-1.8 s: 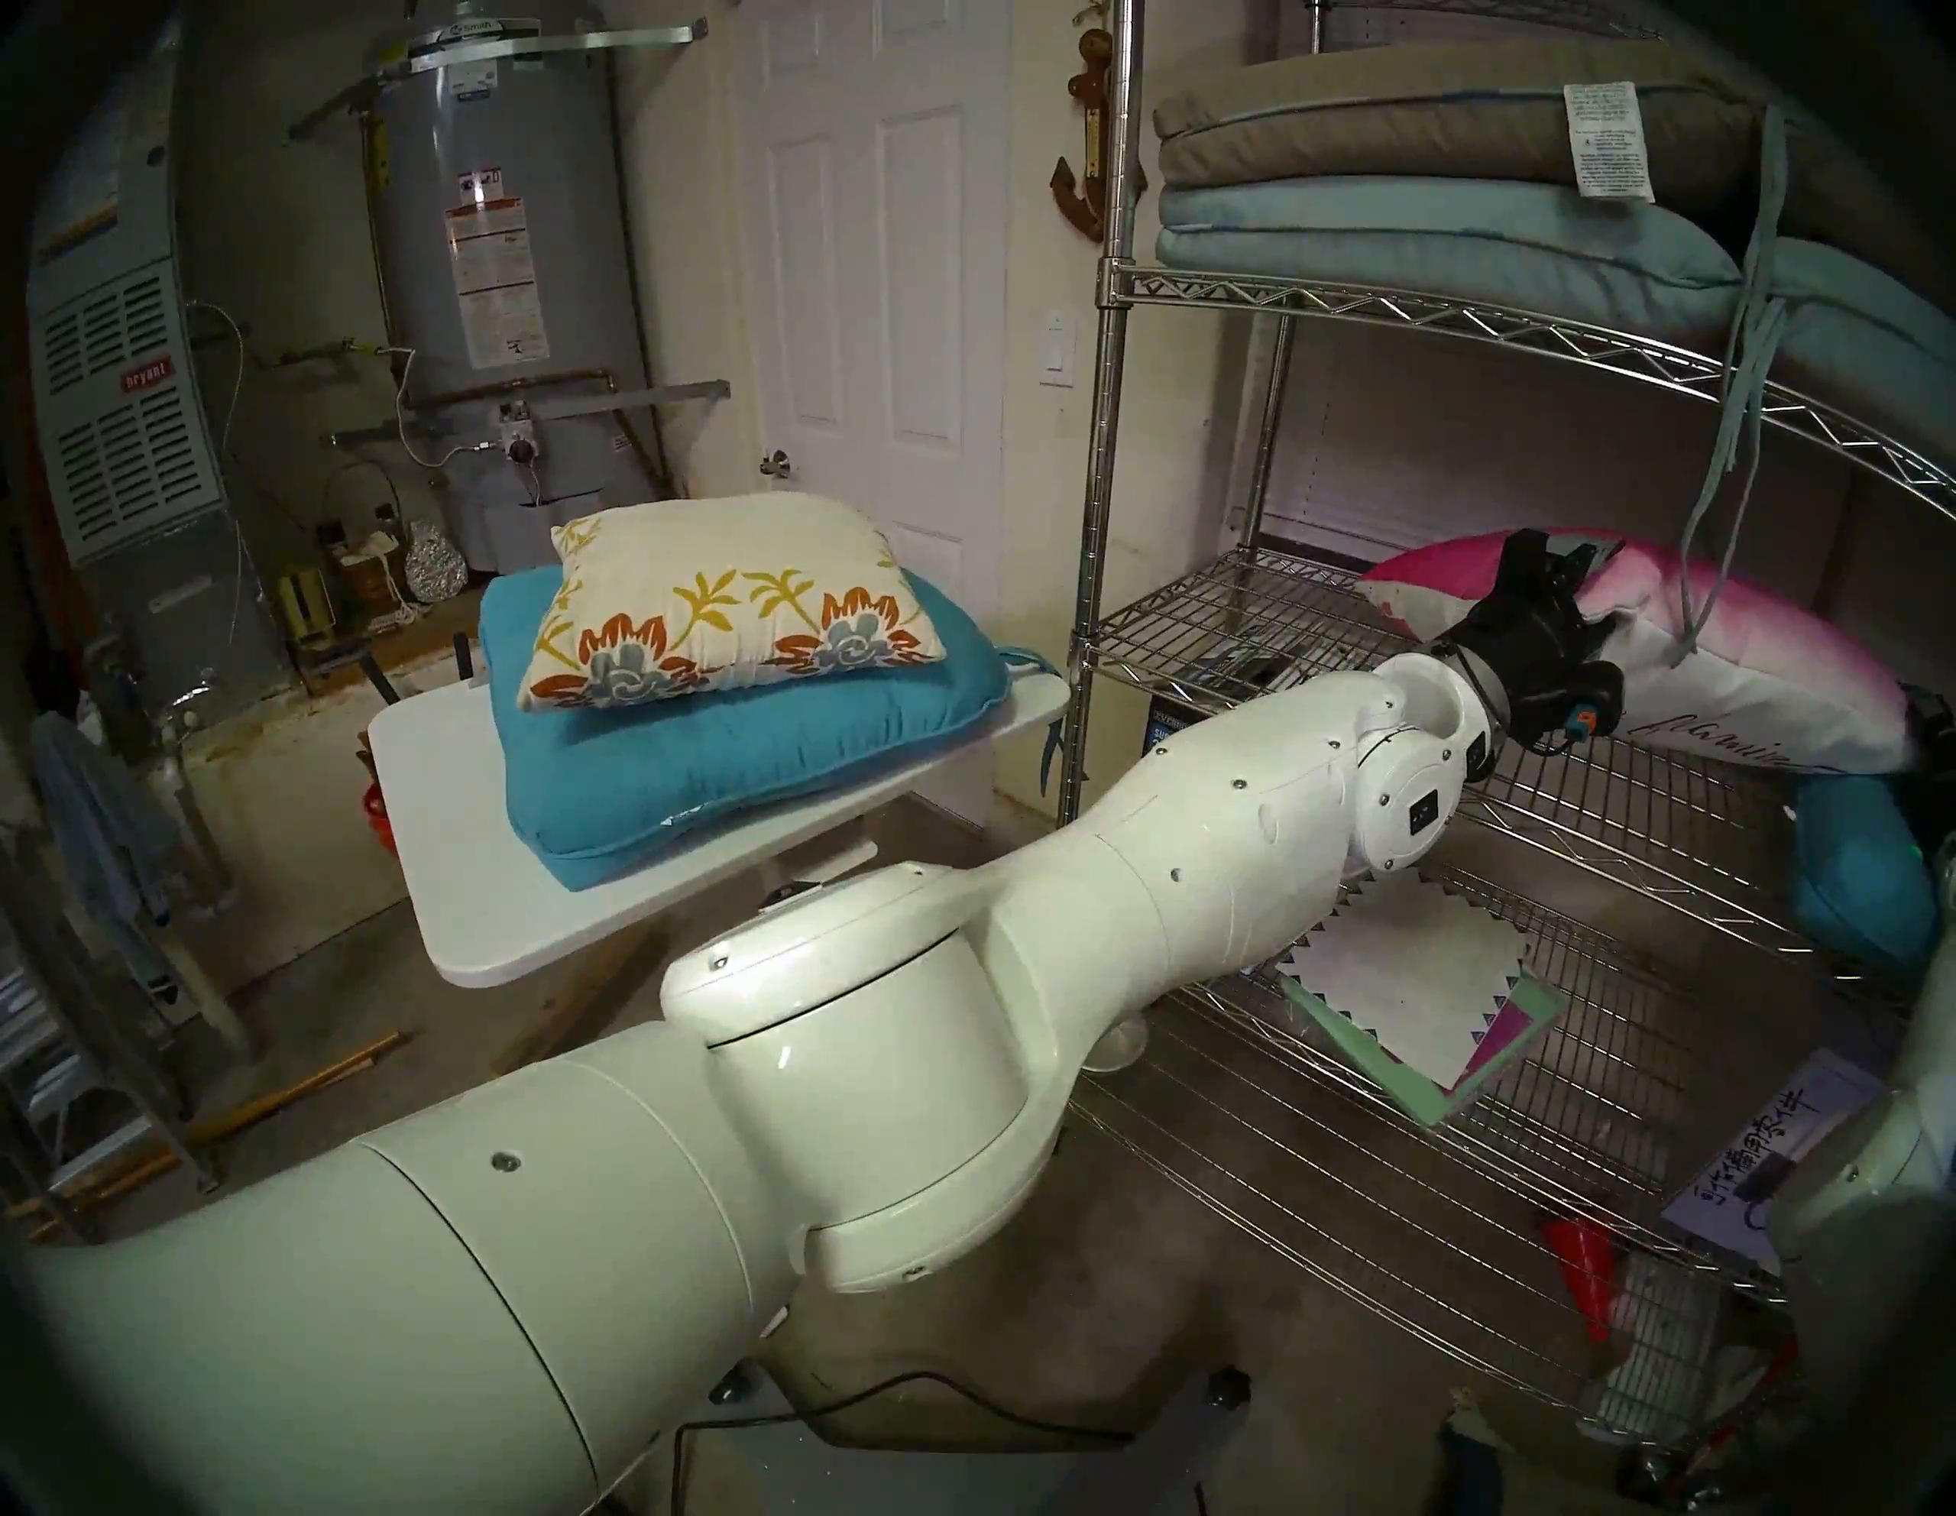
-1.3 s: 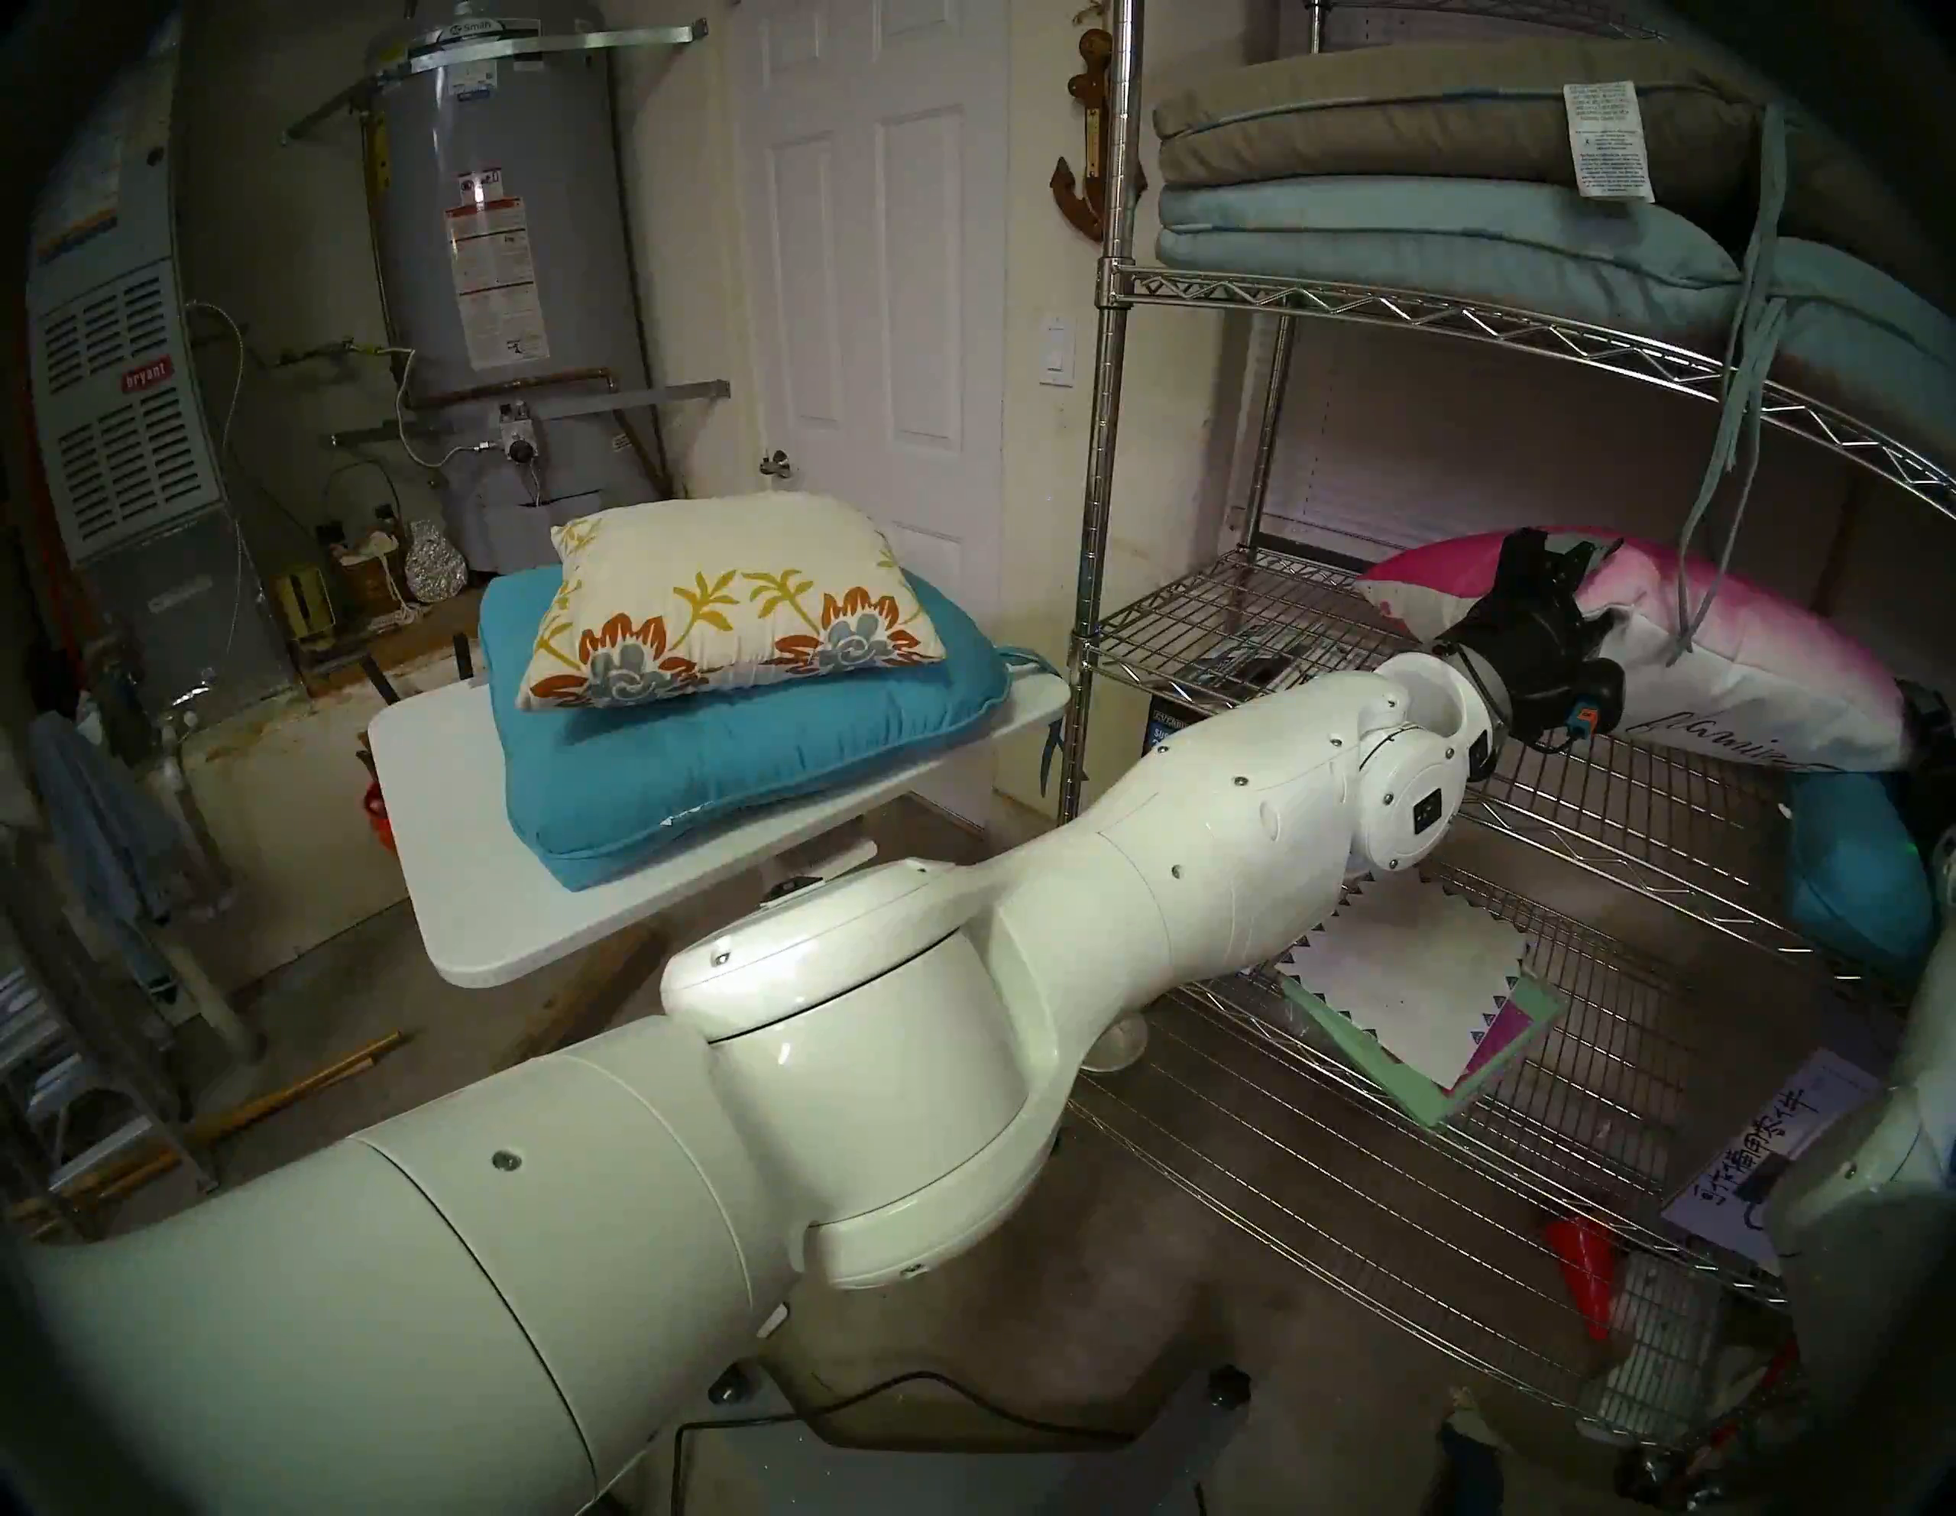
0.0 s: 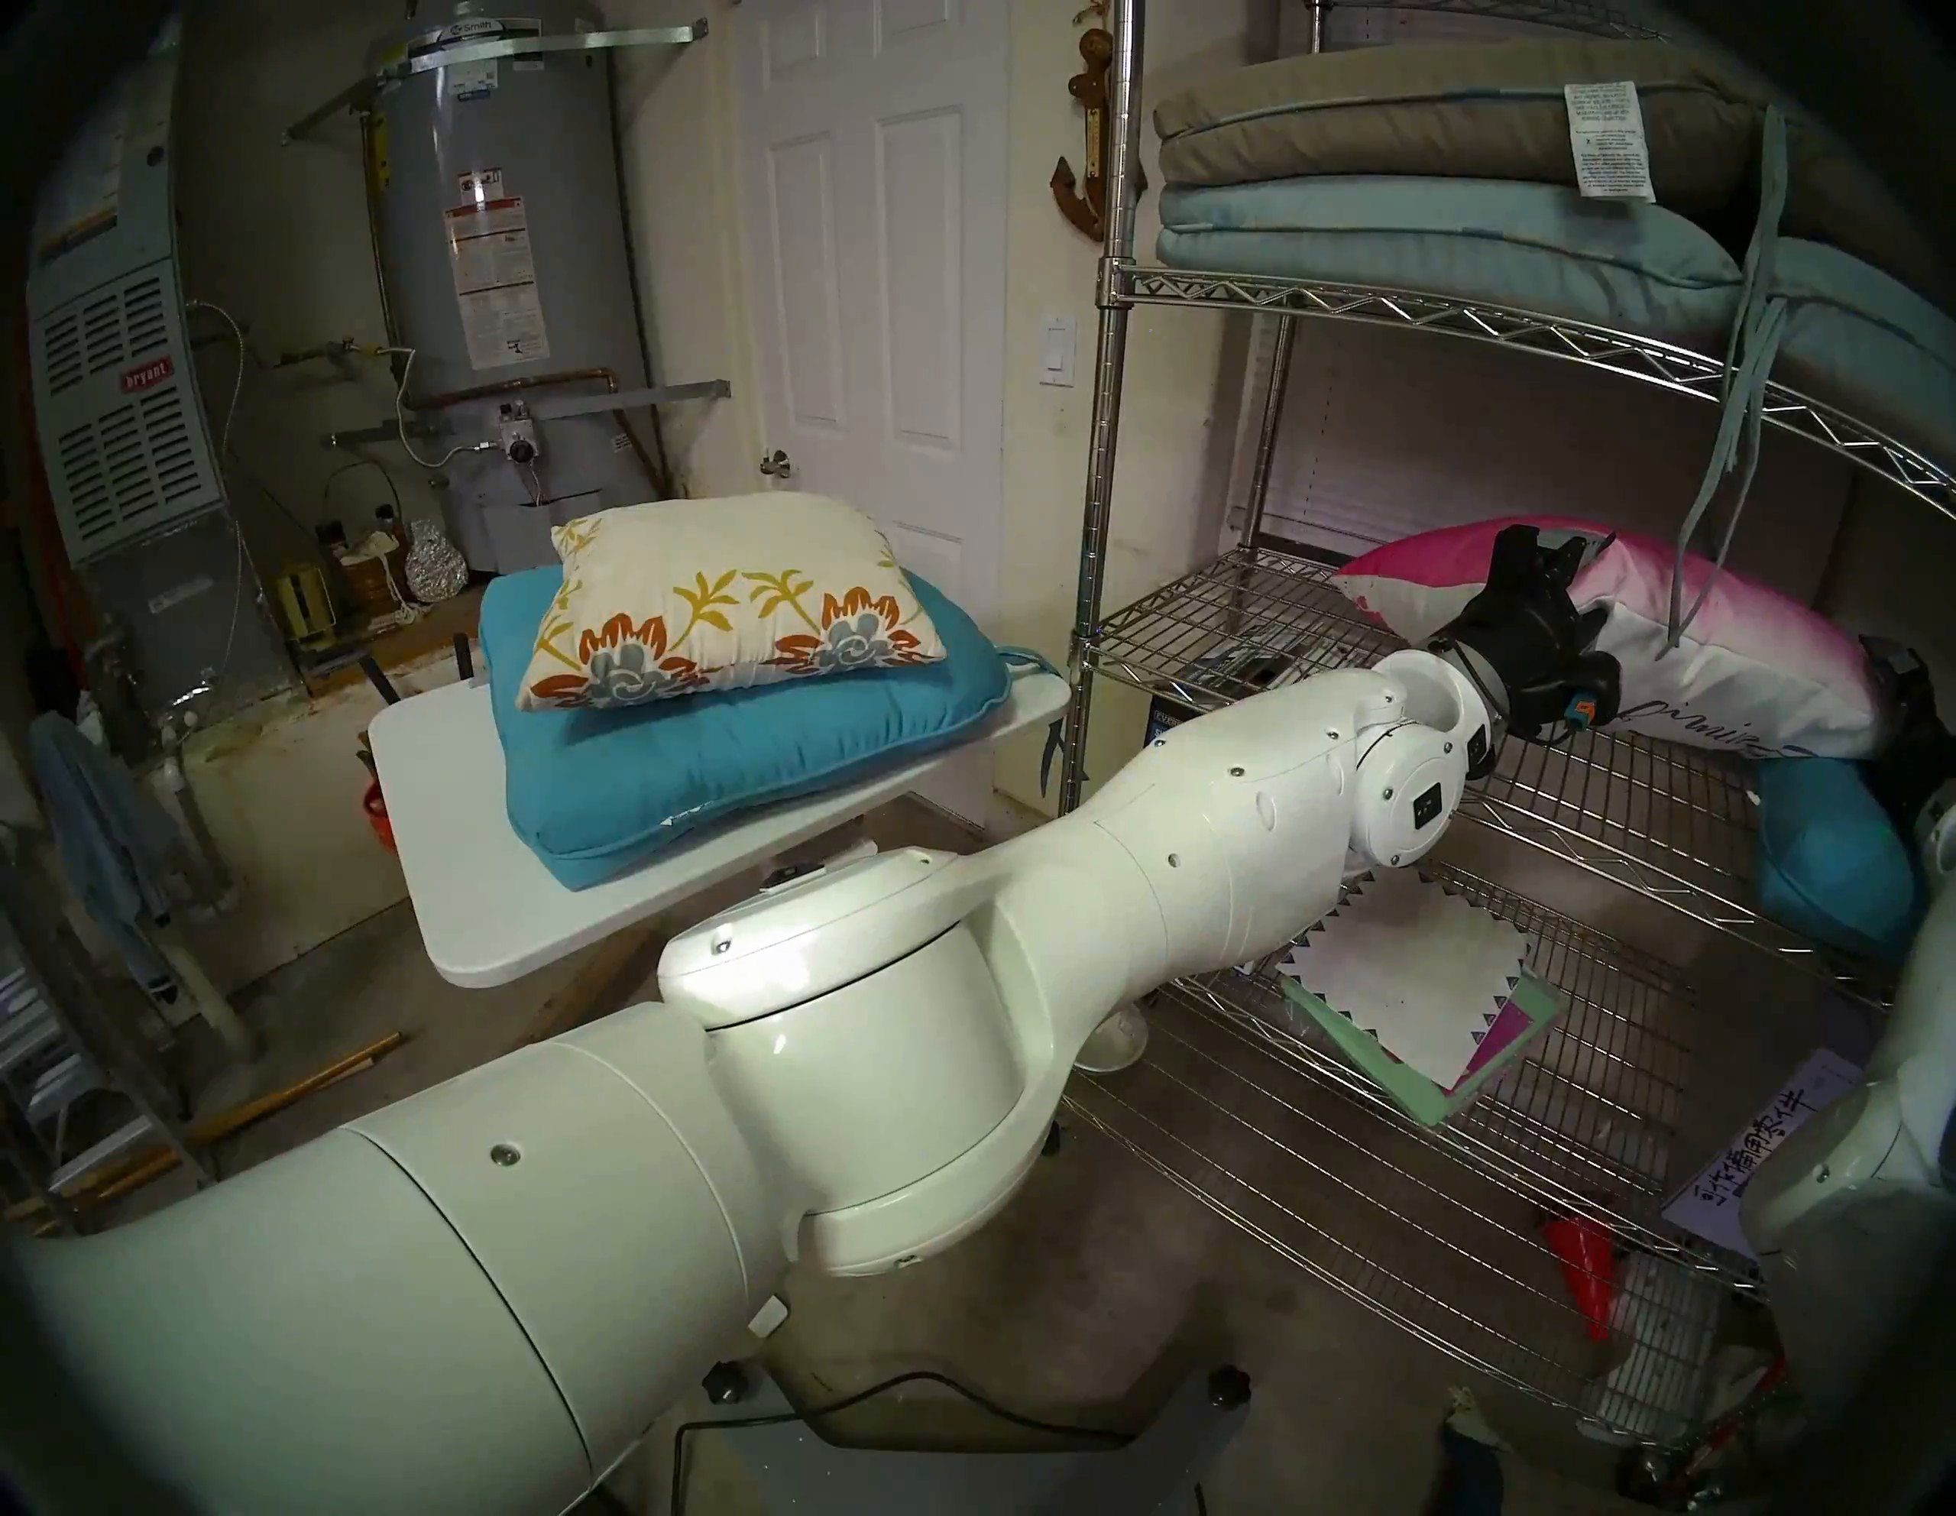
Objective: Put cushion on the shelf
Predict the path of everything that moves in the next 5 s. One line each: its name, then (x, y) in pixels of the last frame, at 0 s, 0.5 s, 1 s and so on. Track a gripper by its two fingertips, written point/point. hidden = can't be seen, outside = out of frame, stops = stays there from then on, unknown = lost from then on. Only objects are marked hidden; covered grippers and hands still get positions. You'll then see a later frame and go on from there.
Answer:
pink and white cushion: (1626, 633) (1619, 624) (1612, 622) (1605, 624) (1628, 624) (1652, 627) (1672, 631) (1694, 634) (1734, 643) (1782, 660) (1815, 663)
left gripper: (1614, 535)/(1617, 611) (1614, 533)/(1617, 609) (1615, 531)/(1618, 608) (1617, 529)/(1620, 608) (1627, 525)/(1631, 605) (1635, 522)/(1641, 602) (1648, 520)/(1654, 603) (1655, 521)/(1662, 605) (1652, 523)/(1661, 605) stops
right gripper: (1855, 636)/(1846, 721) (1860, 616)/(1850, 704) (1854, 623)/(1846, 705) (1843, 648)/(1837, 718) (1863, 619)/(1859, 698) (1900, 617)/(1891, 695) (1925, 639)/(1916, 713) (1938, 648)/(1928, 718) outside outside outside

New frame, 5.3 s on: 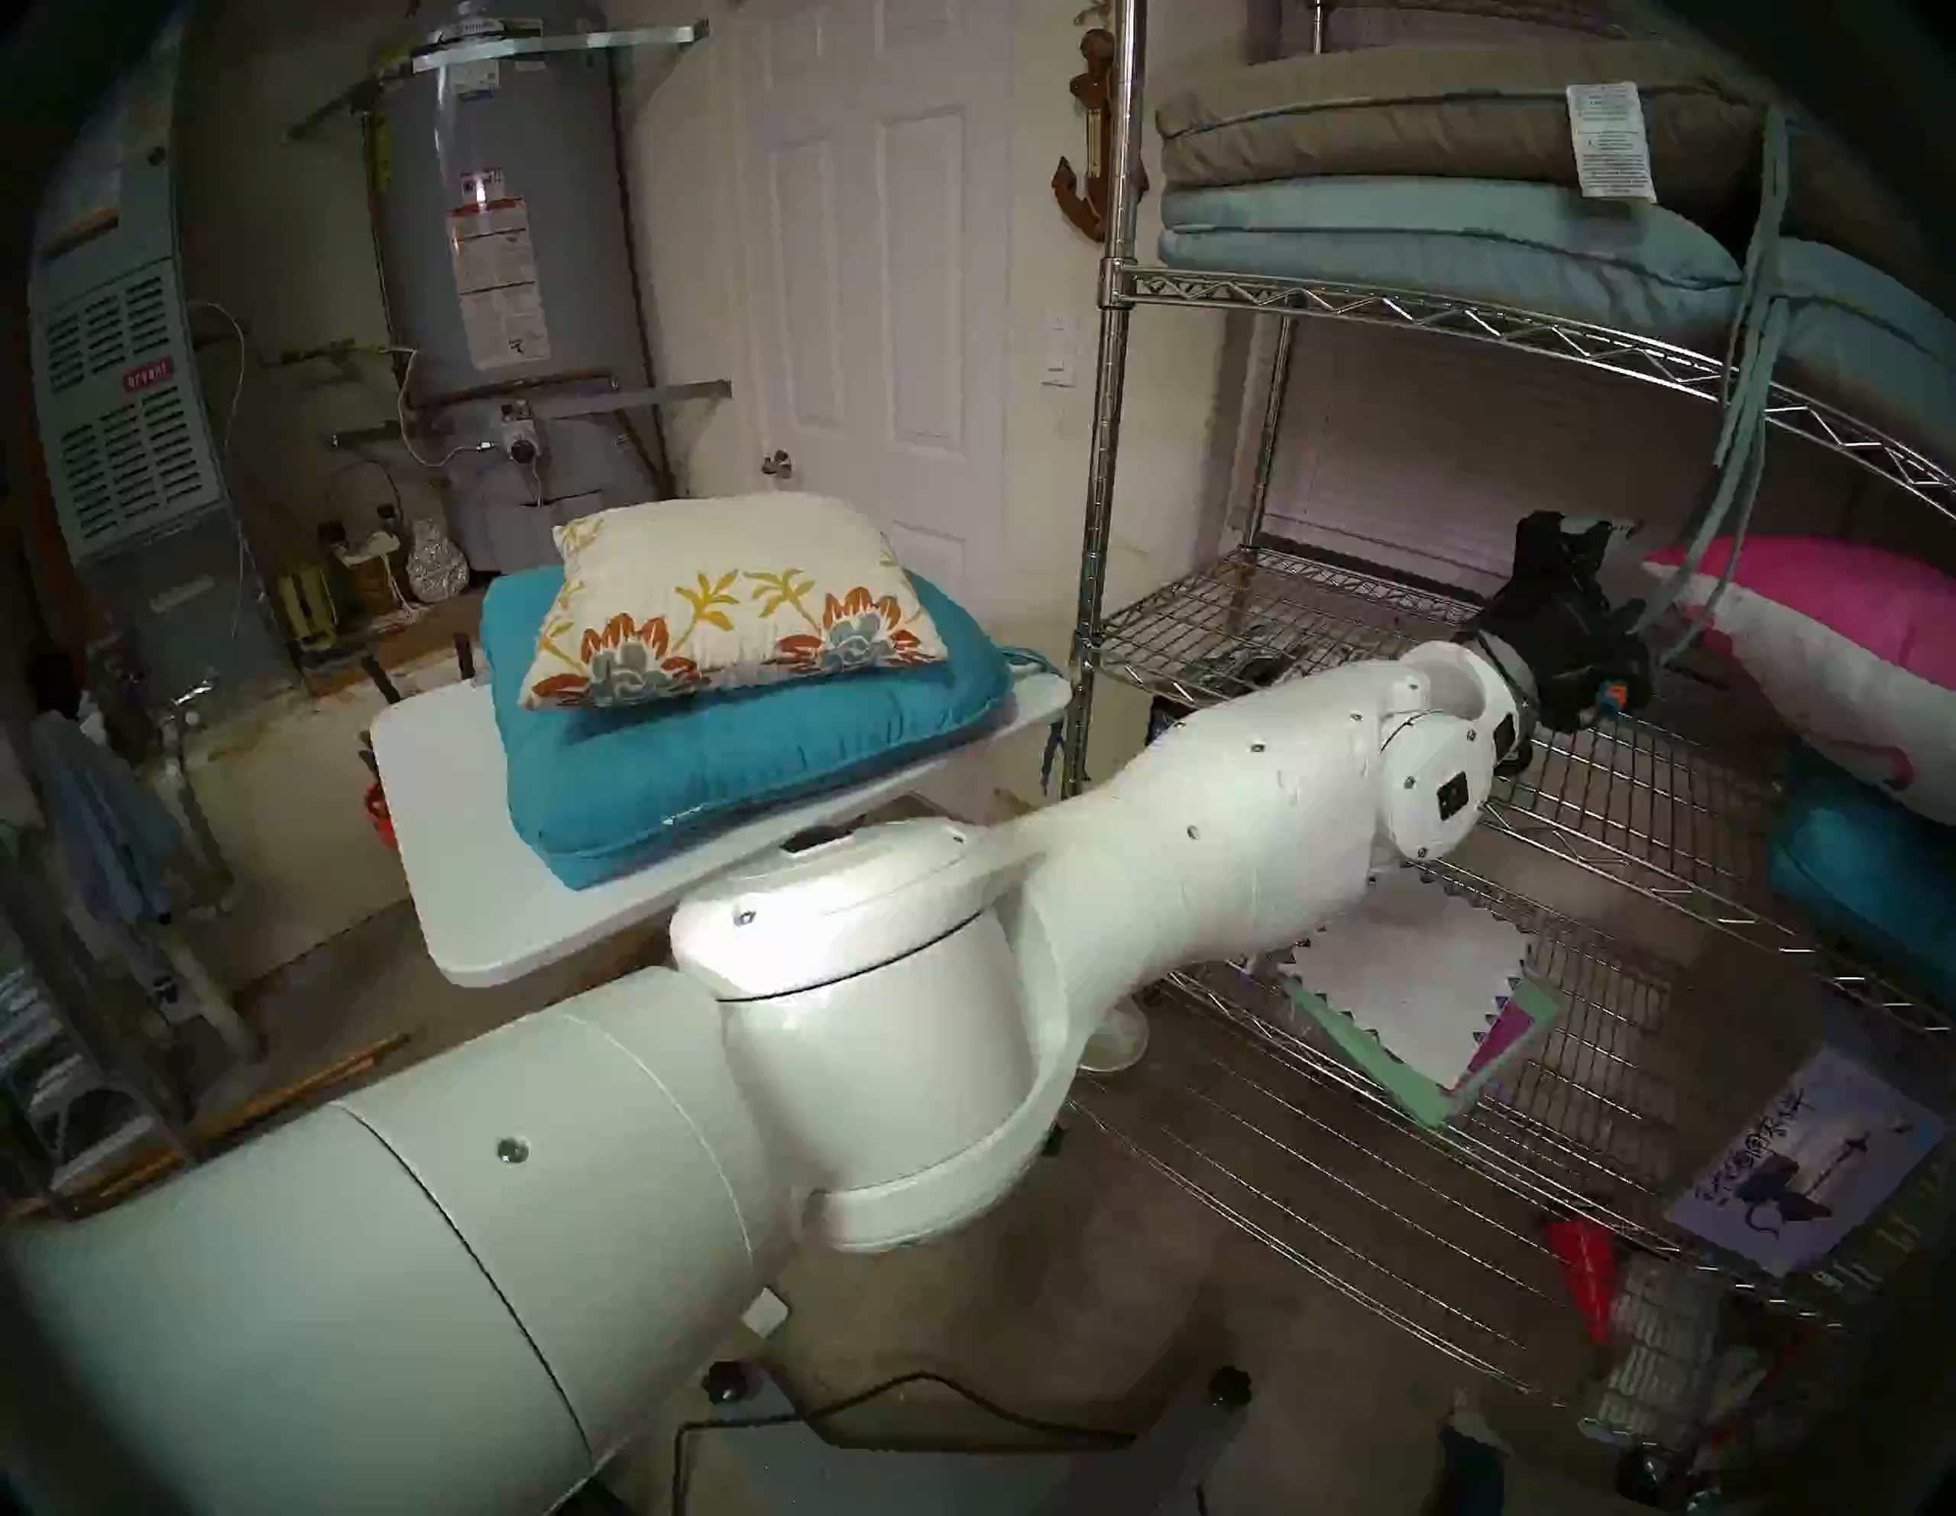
pink and white cushion: (1843, 666) (1873, 700) (1858, 740) (1852, 737) (1858, 749) (1858, 746) (1853, 734) (1850, 708) (1862, 688) (1881, 682) (1900, 684)

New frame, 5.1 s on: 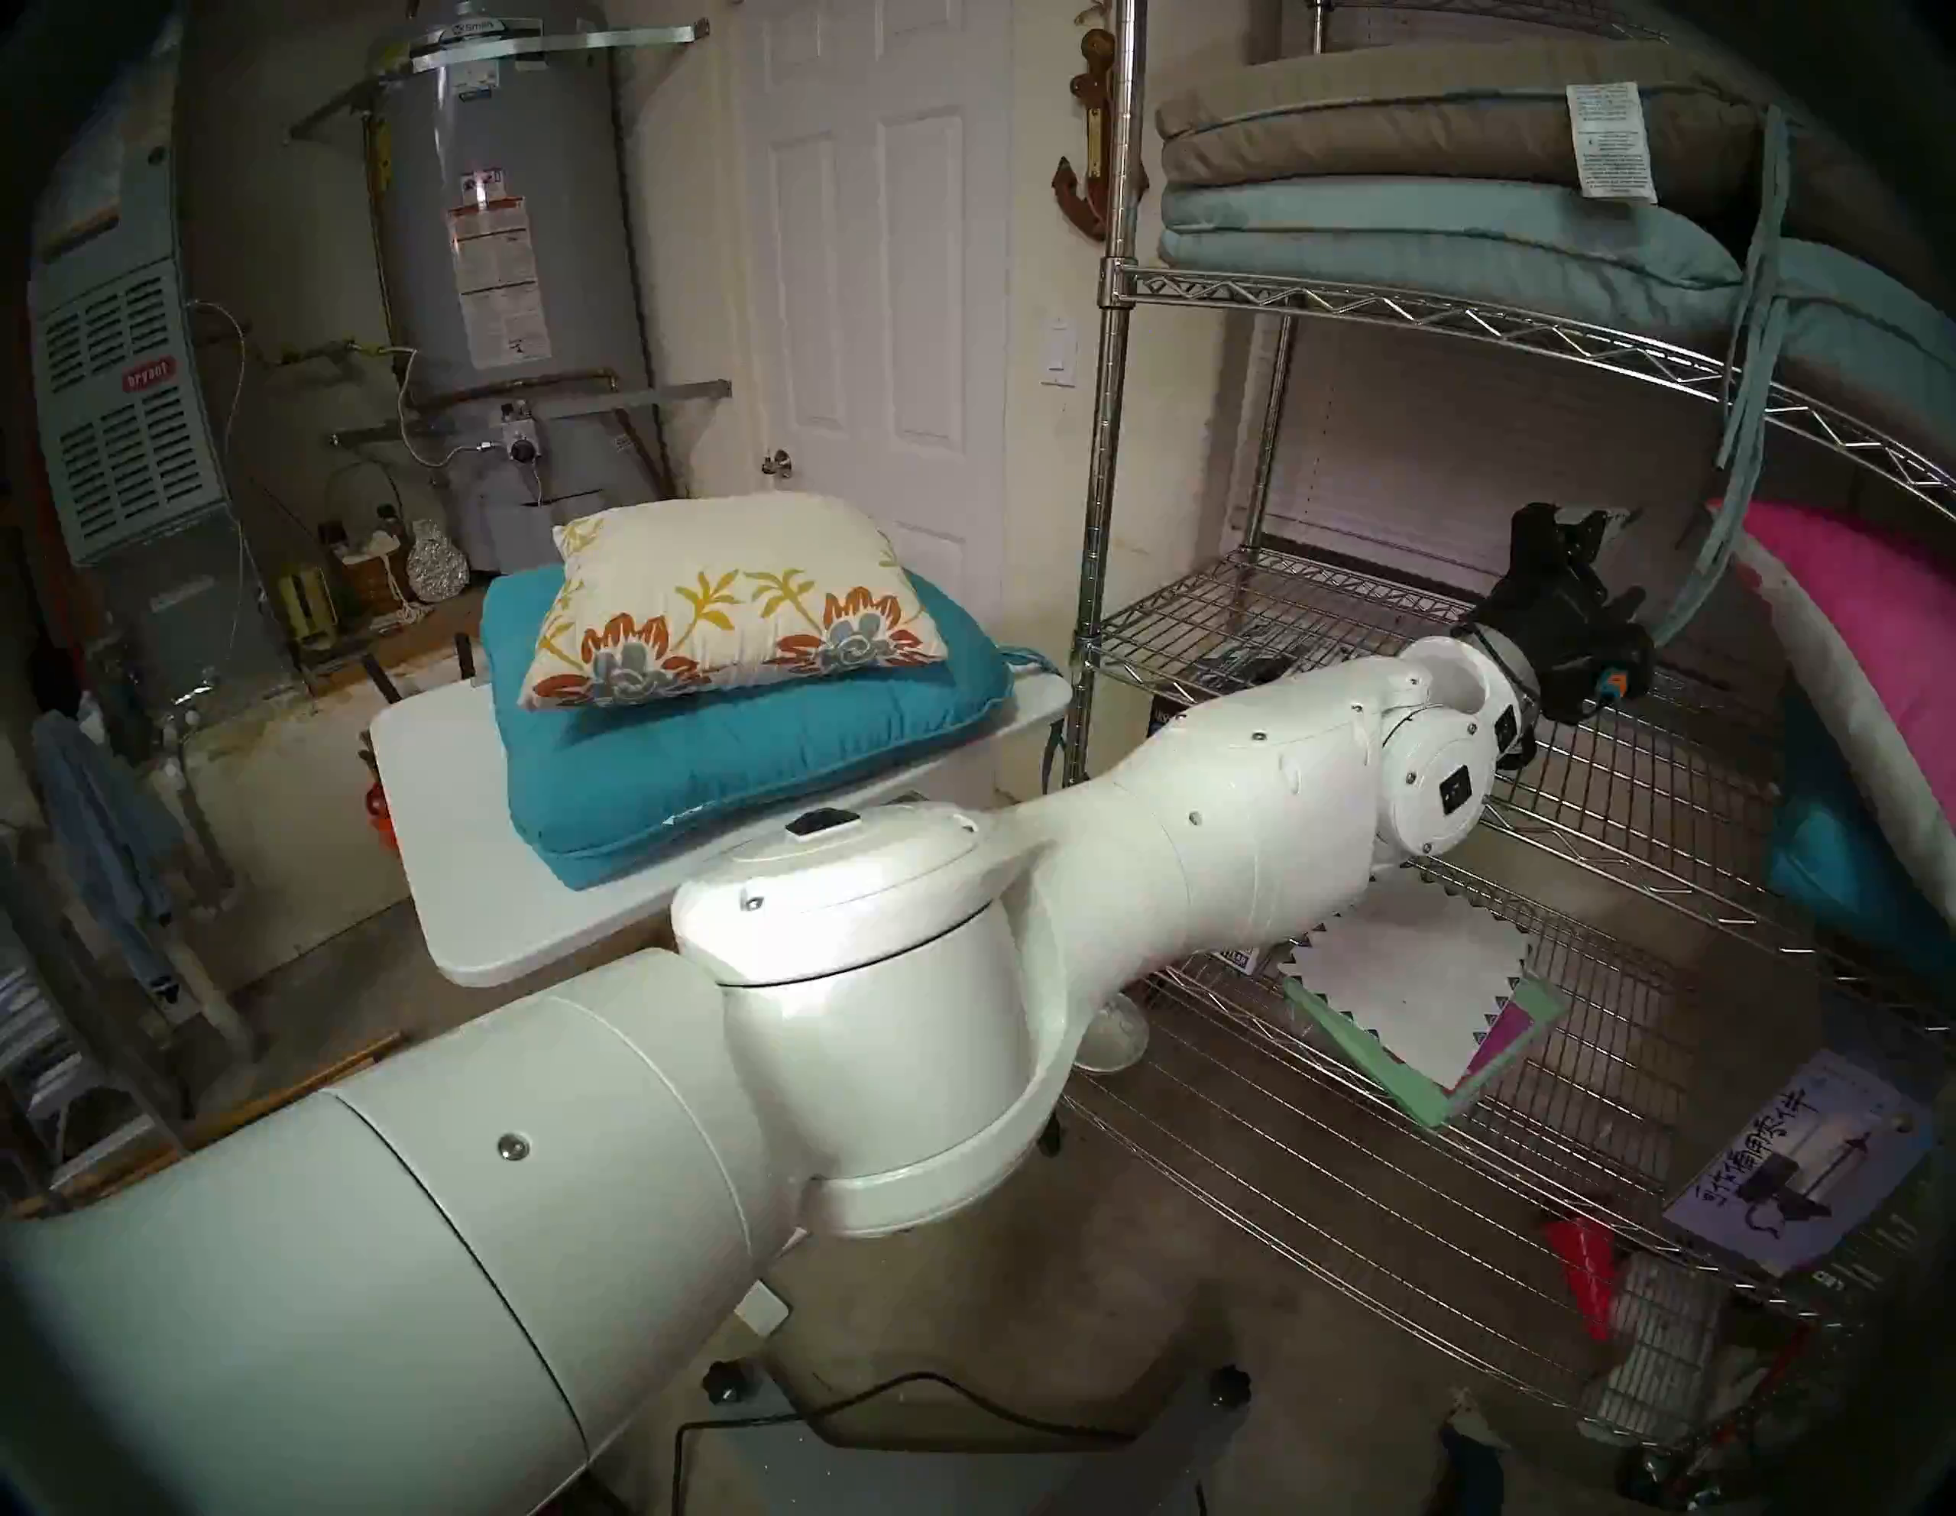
pink and white cushion: (1904, 685) (1907, 686) (1910, 687) (1910, 685) (1900, 702) (1887, 714) stops

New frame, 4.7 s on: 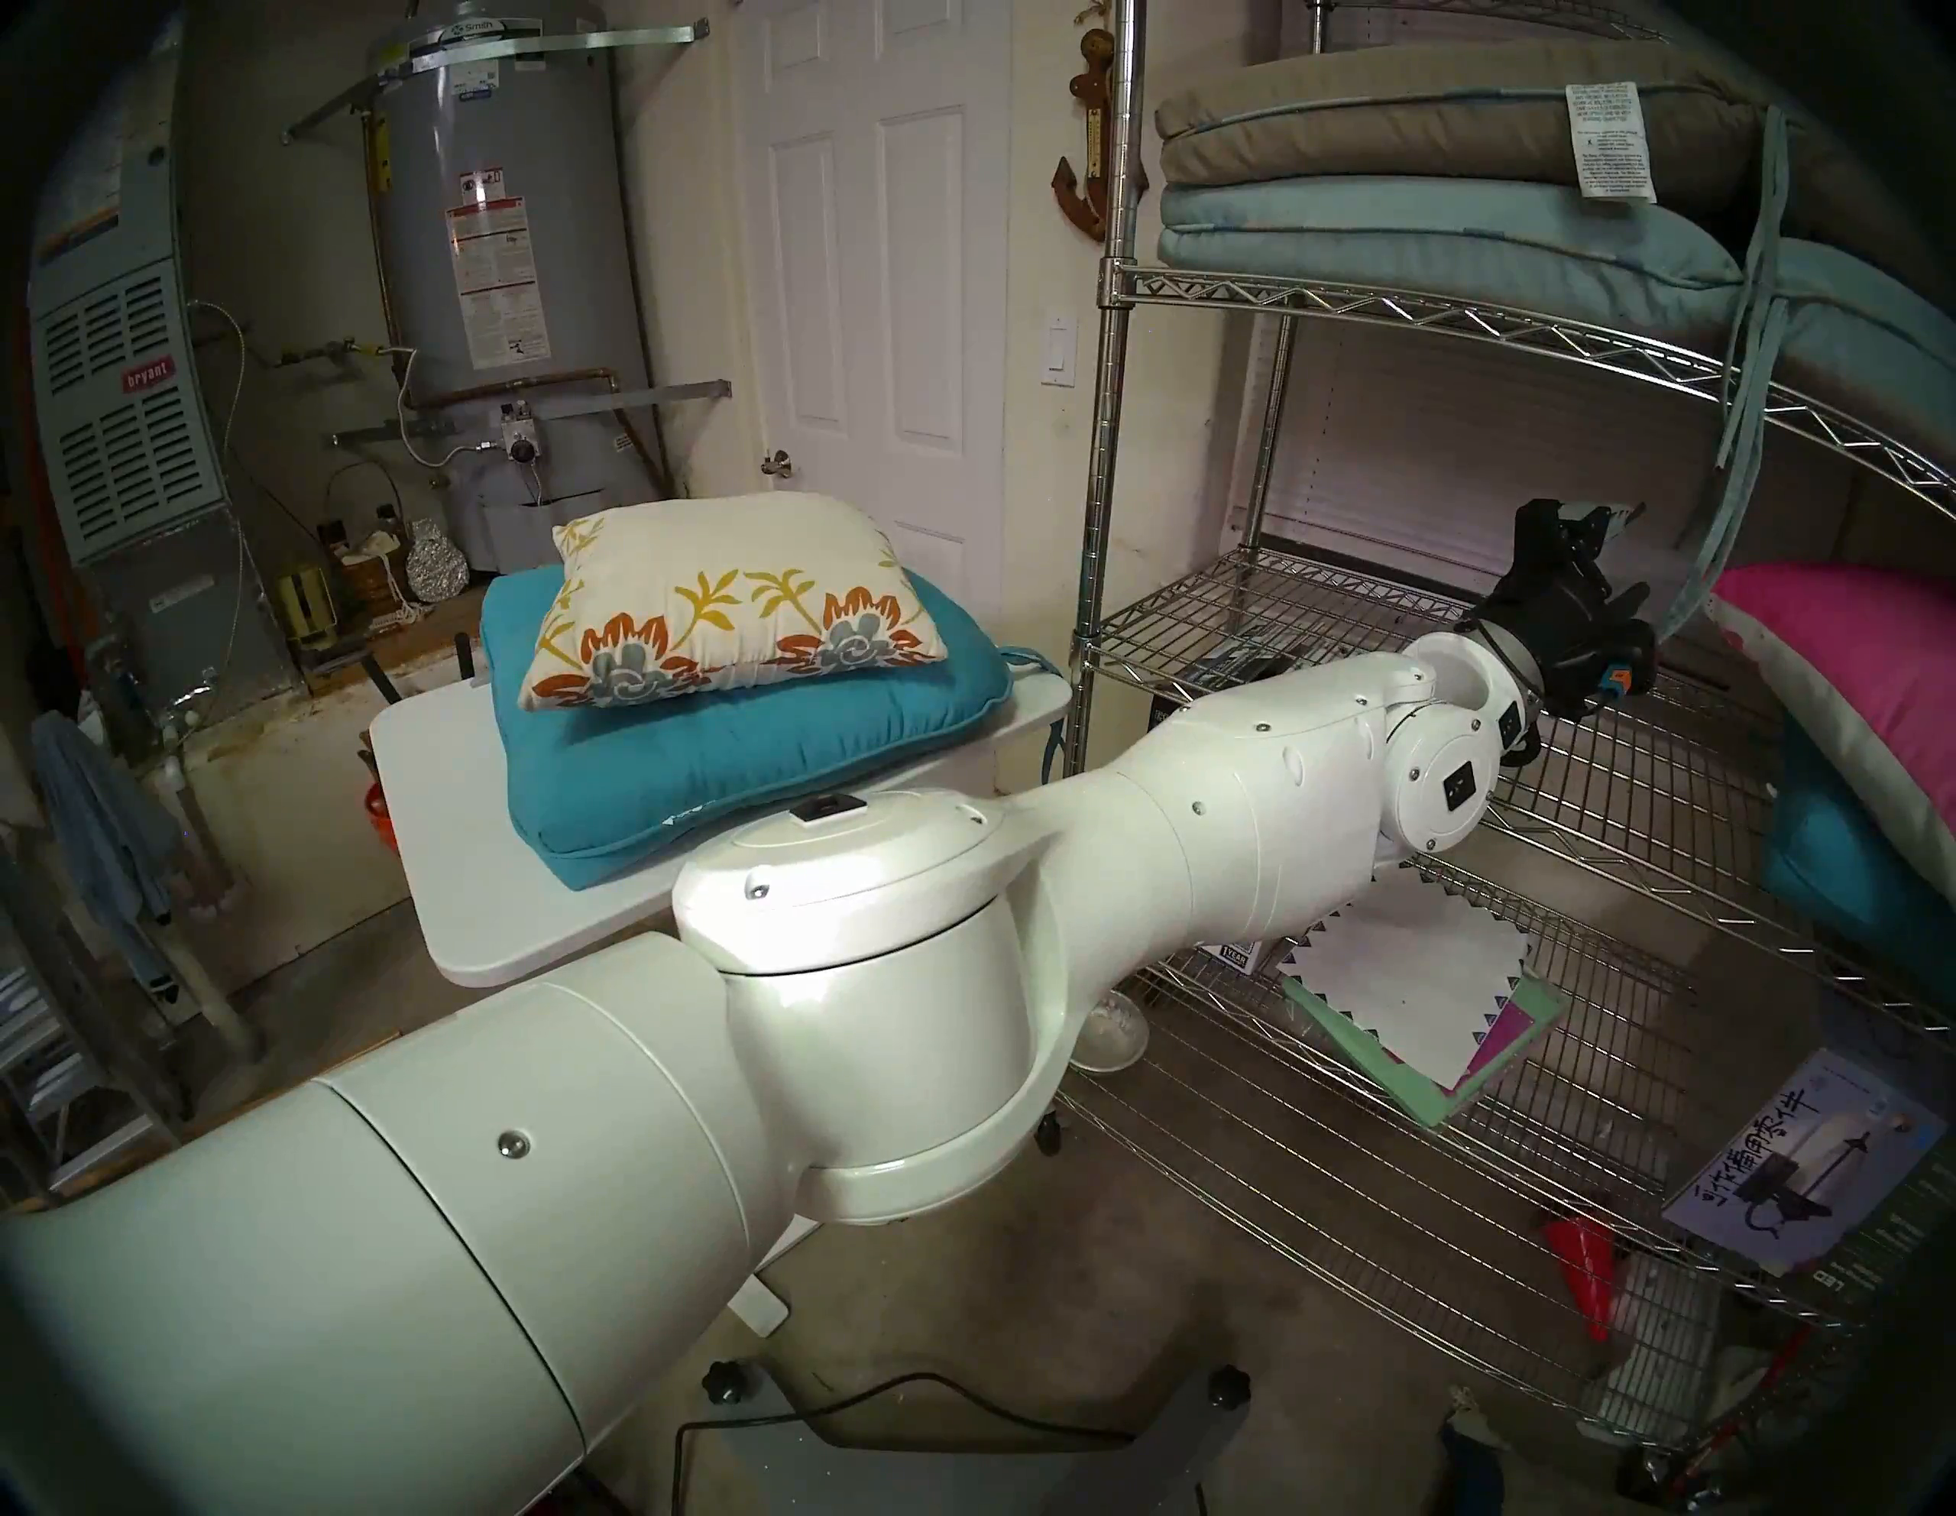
left gripper: (1641, 504)/(1650, 587) (1641, 504)/(1650, 587) (1641, 504)/(1650, 587) (1641, 504)/(1650, 587) (1641, 504)/(1650, 587) (1641, 504)/(1650, 587) (1641, 504)/(1650, 590) (1639, 487)/(1650, 590) (1641, 473)/(1653, 586) (1650, 465)/(1661, 580) (1666, 464)/(1675, 579)

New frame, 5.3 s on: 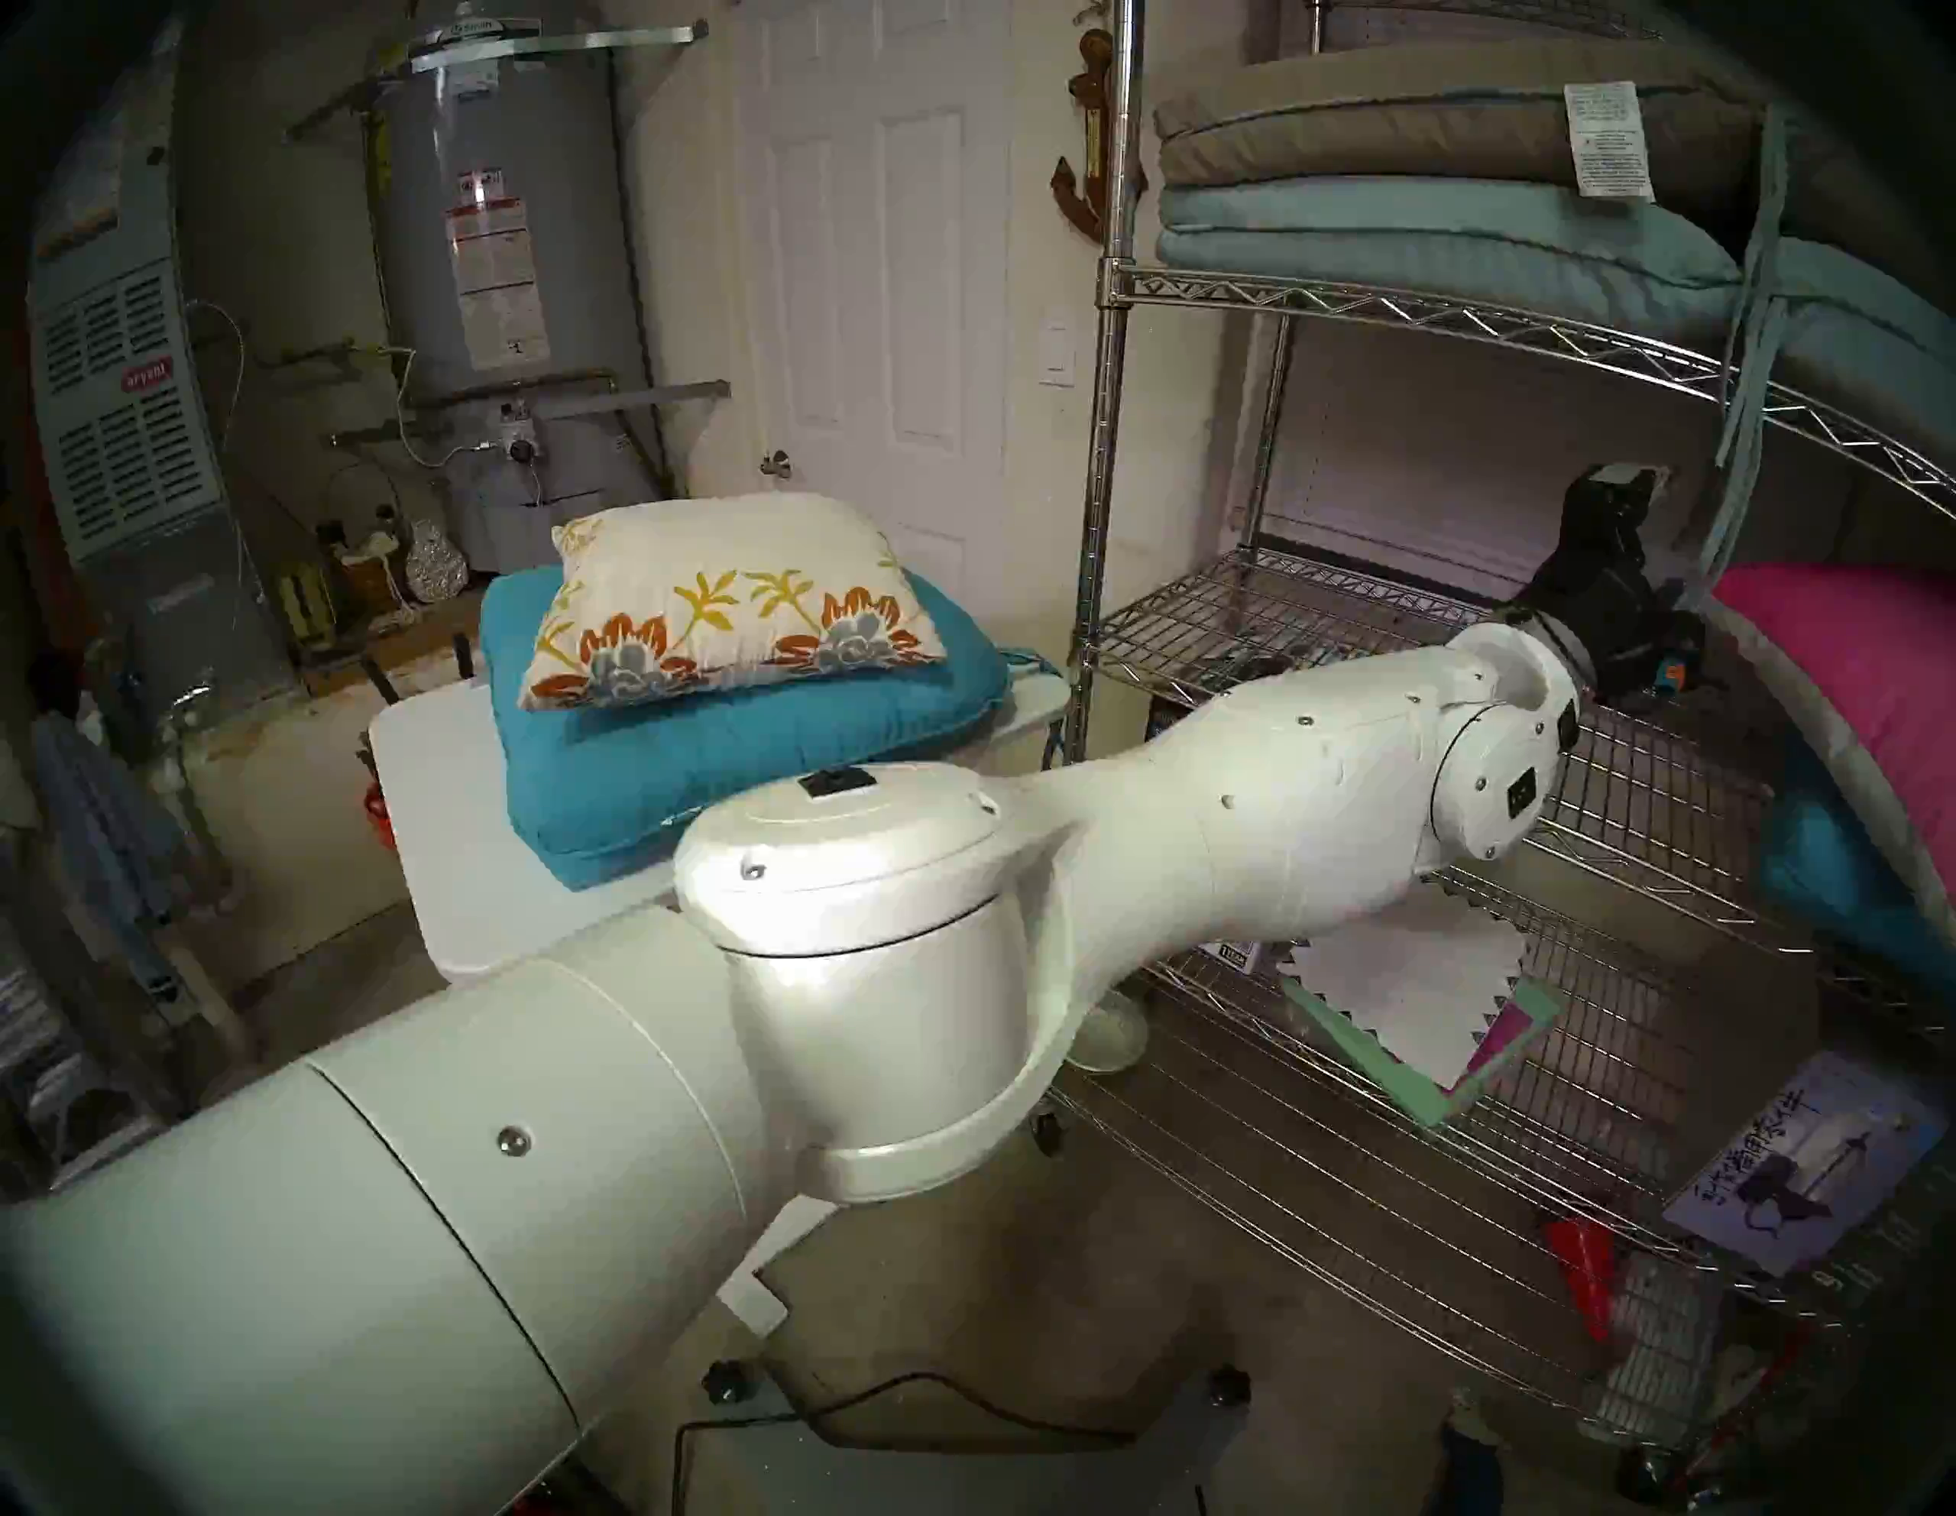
left gripper: (1675, 468)/(1684, 581) (1681, 461)/(1690, 575) (1681, 455)/(1690, 568) (1698, 486)/(1702, 598) (1694, 515)/(1699, 622) (1688, 535)/(1691, 638) (1644, 538)/(1650, 633) (1586, 515)/(1594, 607) (1474, 486)/(1488, 575) (1353, 484)/(1368, 564) (1260, 493)/(1282, 564)

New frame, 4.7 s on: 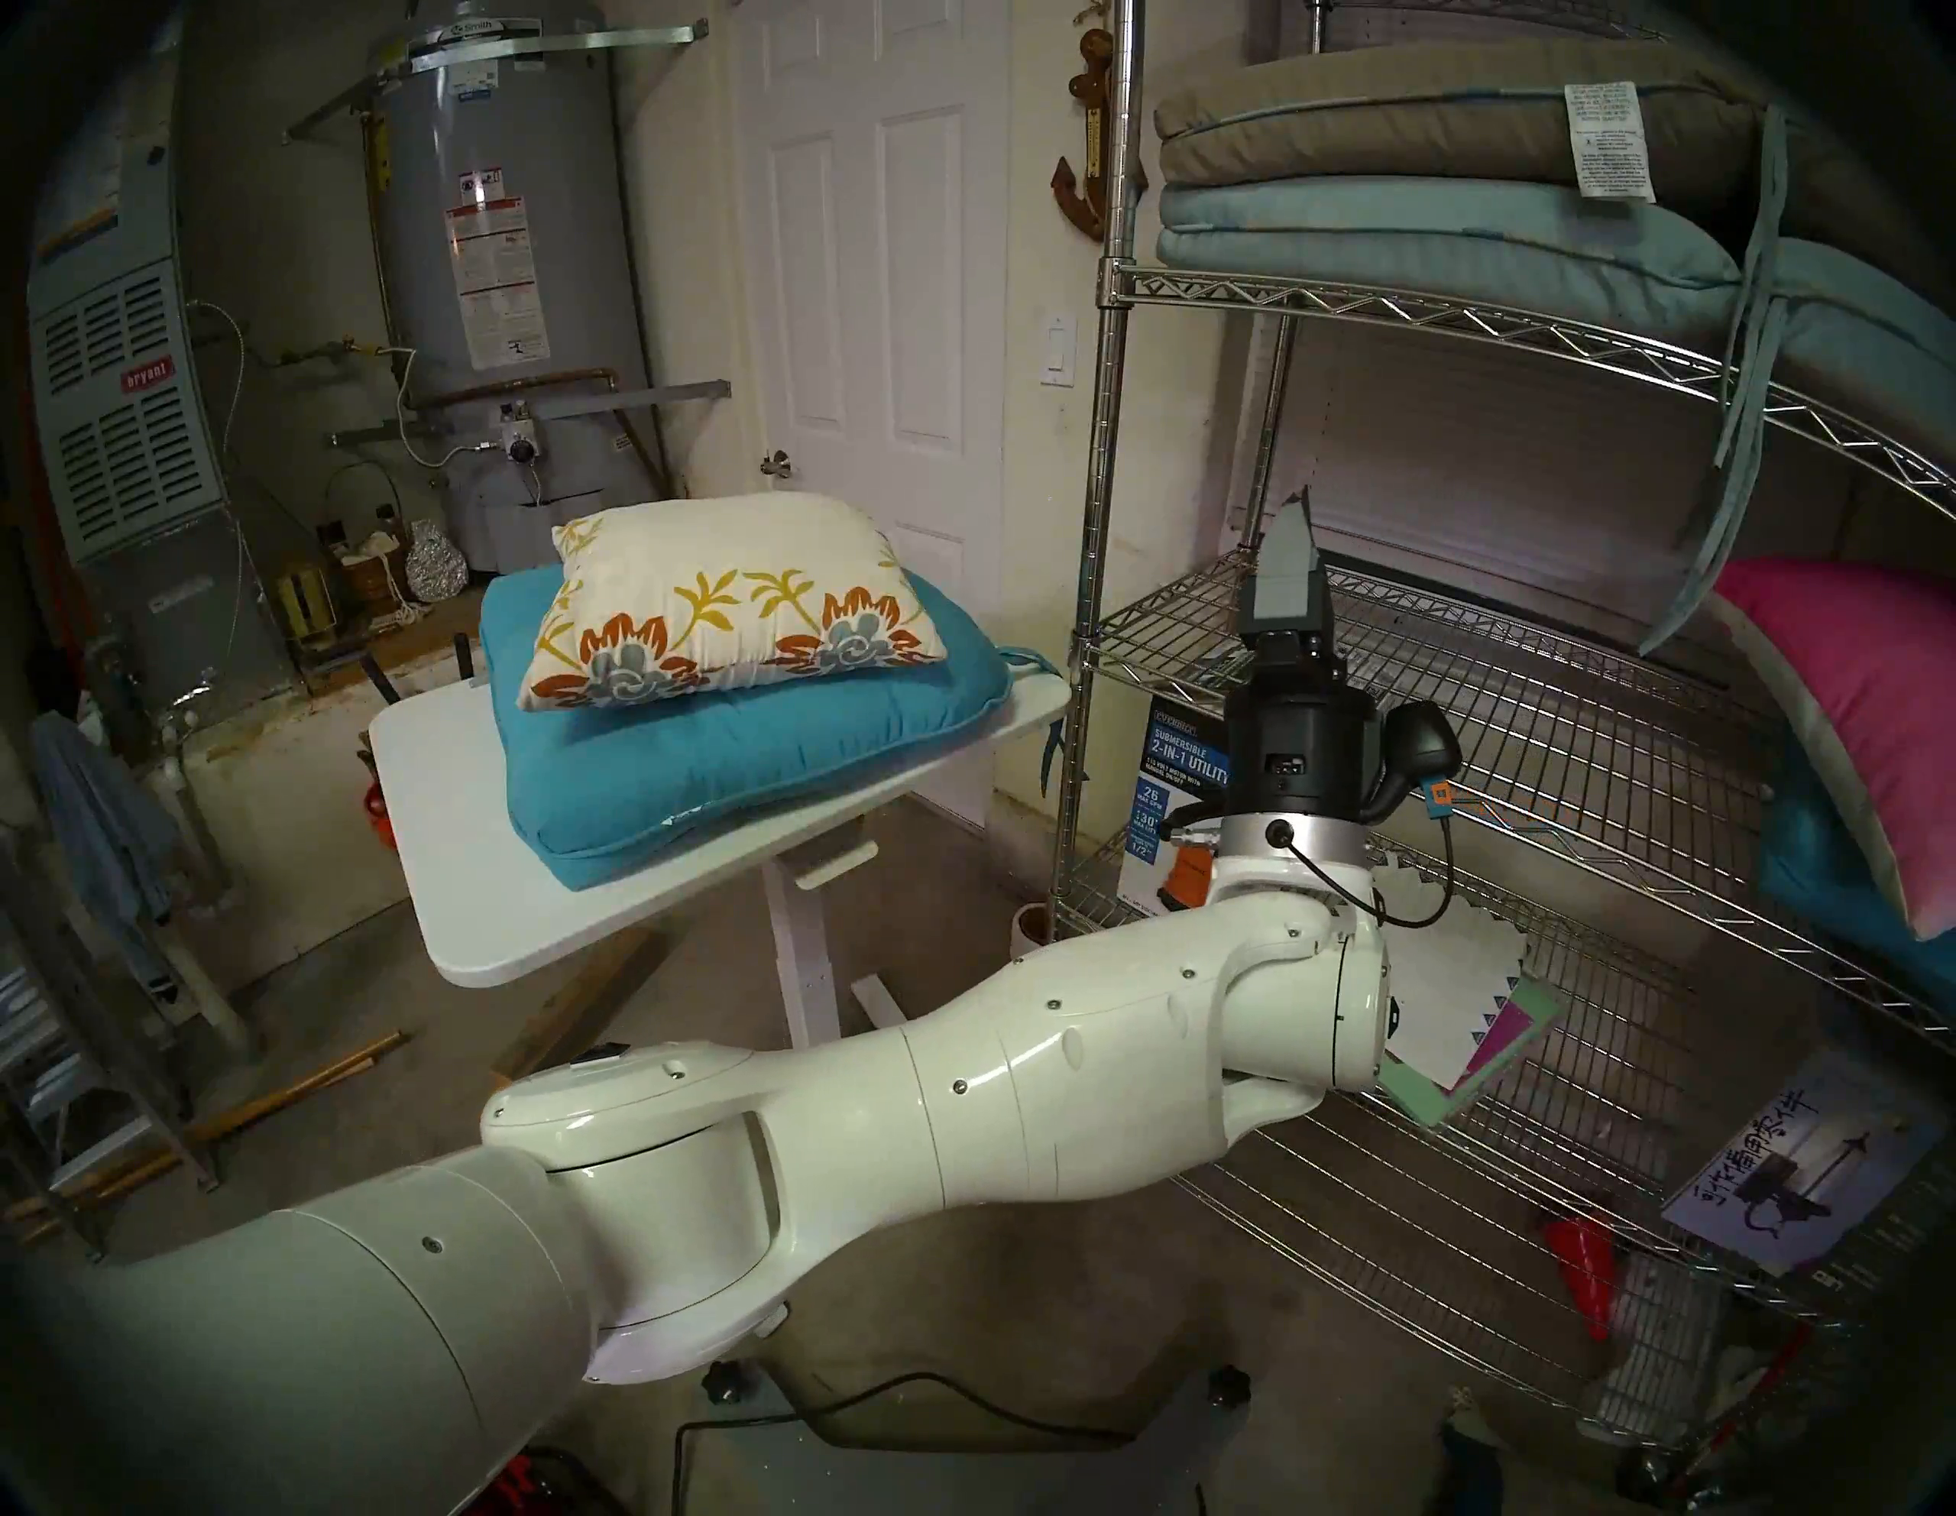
left gripper: (1305, 486)/(1320, 562) (1231, 497)/(1257, 565) (1173, 495)/(1200, 564) (1105, 498)/(1135, 569) (993, 525)/(1033, 601) (887, 553)/(937, 629) (800, 568)/(862, 638) (759, 580)/(823, 645) (784, 584)/(838, 645) (802, 561)/(865, 619) (769, 598)/(827, 653)

